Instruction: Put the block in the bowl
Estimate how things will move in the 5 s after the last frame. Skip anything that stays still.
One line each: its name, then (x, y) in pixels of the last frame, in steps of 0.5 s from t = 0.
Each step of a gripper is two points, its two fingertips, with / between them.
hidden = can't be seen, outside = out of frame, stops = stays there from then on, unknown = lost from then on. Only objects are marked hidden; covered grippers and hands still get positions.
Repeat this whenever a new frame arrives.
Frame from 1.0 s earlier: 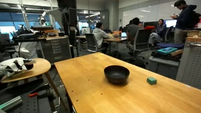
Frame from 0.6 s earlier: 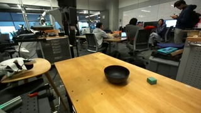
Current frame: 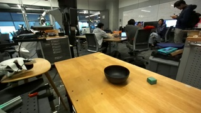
gripper: (73, 36)/(68, 35) (85, 36)/(79, 35) (105, 38)/(98, 36) (125, 41)/(118, 40) (142, 47)/(133, 45) (151, 56)/(140, 53) (153, 64)/(143, 60) (155, 72)/(145, 66) (156, 78)/(146, 72) (159, 83)/(148, 76) (156, 84)/(150, 80)

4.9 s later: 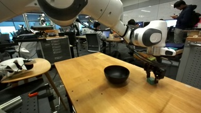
green block: (152, 81) (152, 80) (154, 73) (150, 65) (146, 57) (138, 57) (129, 57) (121, 60) (116, 63) (115, 66) (115, 68)
gripper: (157, 84)/(149, 79) (155, 83)/(150, 80) (158, 76)/(153, 74) (158, 65)/(153, 63) (150, 58)/(145, 56) (142, 57)/(138, 56) (133, 58)/(129, 57) (121, 62)/(119, 60) (118, 64)/(115, 62) (114, 66)/(112, 63) (116, 71)/(113, 68)

